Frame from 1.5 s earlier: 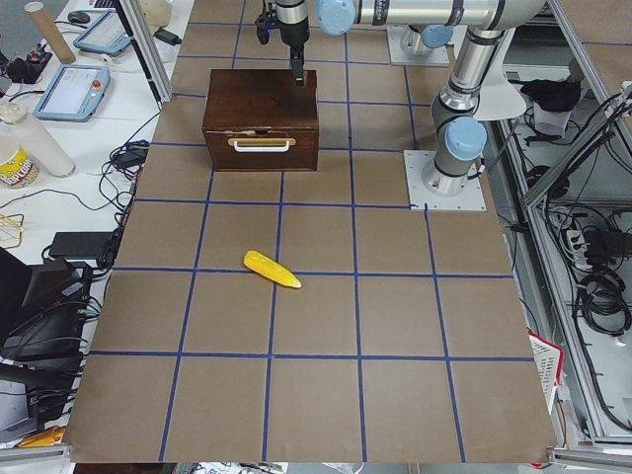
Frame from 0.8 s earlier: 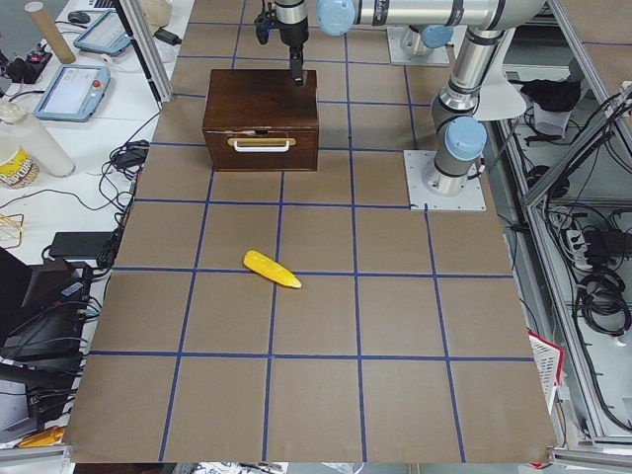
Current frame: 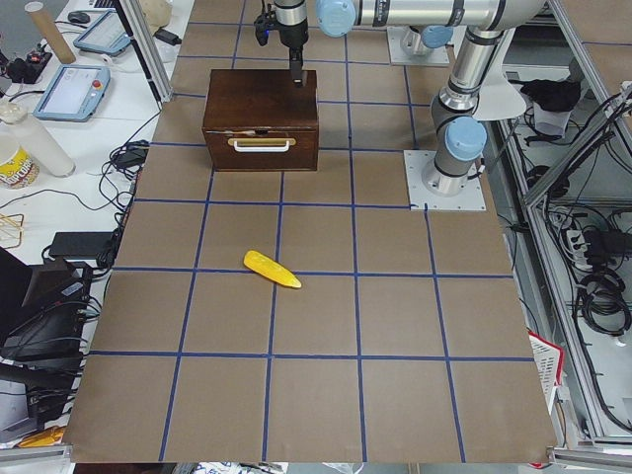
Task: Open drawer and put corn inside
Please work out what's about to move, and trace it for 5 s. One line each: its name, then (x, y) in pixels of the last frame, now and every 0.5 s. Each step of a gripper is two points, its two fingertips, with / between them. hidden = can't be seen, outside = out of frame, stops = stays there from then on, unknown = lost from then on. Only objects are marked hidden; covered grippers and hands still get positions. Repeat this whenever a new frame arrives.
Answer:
robot's left gripper: (299, 88)/(300, 67) (295, 90)/(295, 69) (285, 102)/(284, 80) (267, 128)/(266, 102) (257, 156)/(259, 130) (252, 167)/(254, 140) (254, 170)/(255, 144) (259, 171)/(259, 145) (264, 173)/(263, 147) (262, 176)/(261, 150) (260, 179)/(259, 152)

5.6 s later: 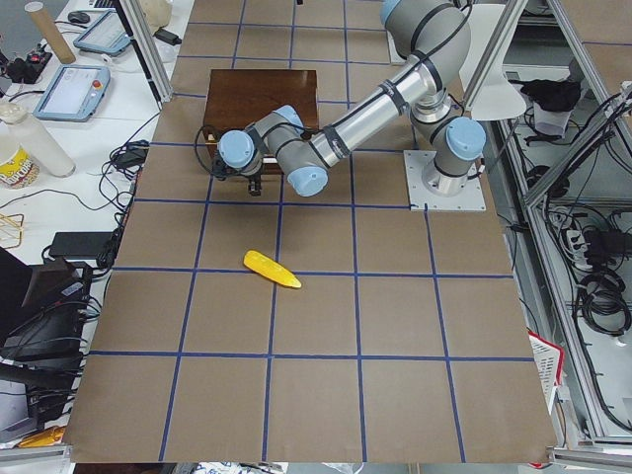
wooden drawer with white handle: (261, 150) (261, 152) (261, 153) (261, 155) (261, 159) (261, 161) stops
robot's left gripper: (259, 187)/(258, 160) (258, 189)/(258, 162) (257, 189)/(257, 162) (256, 193)/(256, 166) (257, 199)/(256, 172) (257, 202)/(256, 175) (258, 208)/(258, 180) (256, 210)/(257, 182) (255, 214)/(258, 186) (252, 215)/(254, 185) (254, 231)/(261, 200)

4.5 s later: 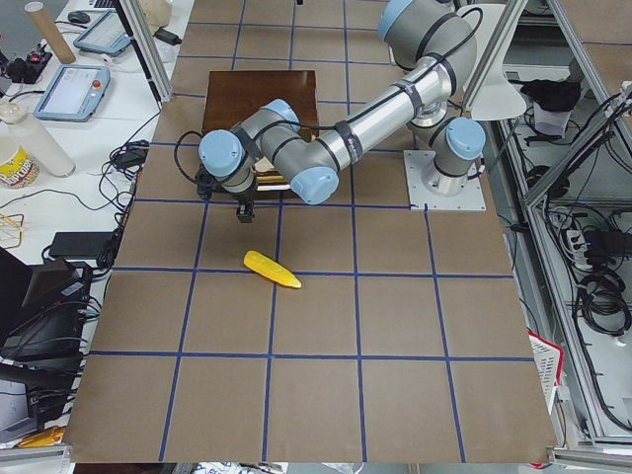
yellow corn cob: (271, 269) (271, 269) (271, 269) (271, 269) (271, 269) (271, 269) (270, 269) (270, 270) (261, 246) (251, 216) (242, 186)
robot's left gripper: (252, 215)/(253, 185) (255, 234)/(262, 202) (256, 260)/(270, 231) (262, 269)/(278, 243) (267, 271)/(283, 246) (267, 276)/(282, 251) (263, 280)/(278, 256) (265, 275)/(273, 264) (253, 267)/(261, 256) (241, 236)/(246, 228) (238, 193)/(241, 186)

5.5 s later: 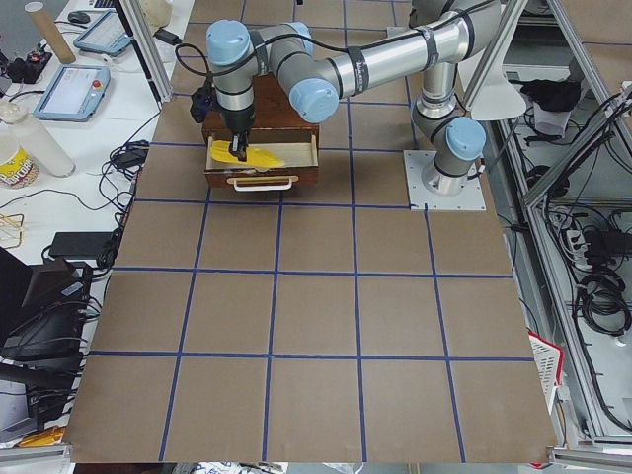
yellow corn cob: (245, 155) (244, 135) (247, 141) (251, 149) (251, 152) (251, 153) stops
robot's left gripper: (243, 160)/(245, 153) (243, 138)/(243, 132) (243, 147)/(242, 140) (251, 155)/(250, 149) (250, 158)/(249, 151) (249, 159)/(249, 152) (250, 163)/(249, 146) (248, 158)/(246, 132) (249, 142)/(249, 117) (255, 111)/(258, 89) (269, 92)/(271, 71)

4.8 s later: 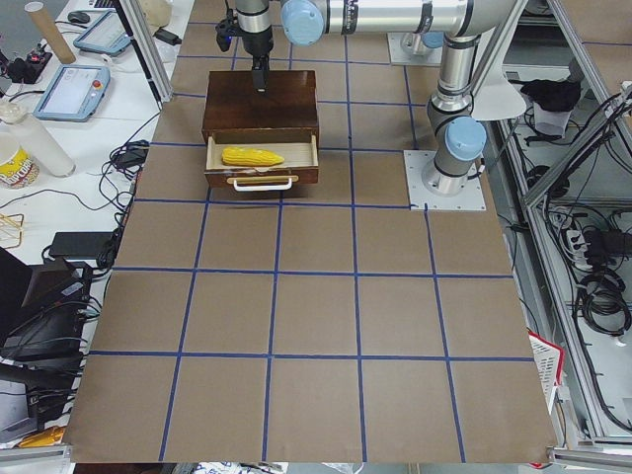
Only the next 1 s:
robot's left gripper: (263, 97)/(266, 76) (280, 87)/(283, 67) (290, 86)/(293, 66)

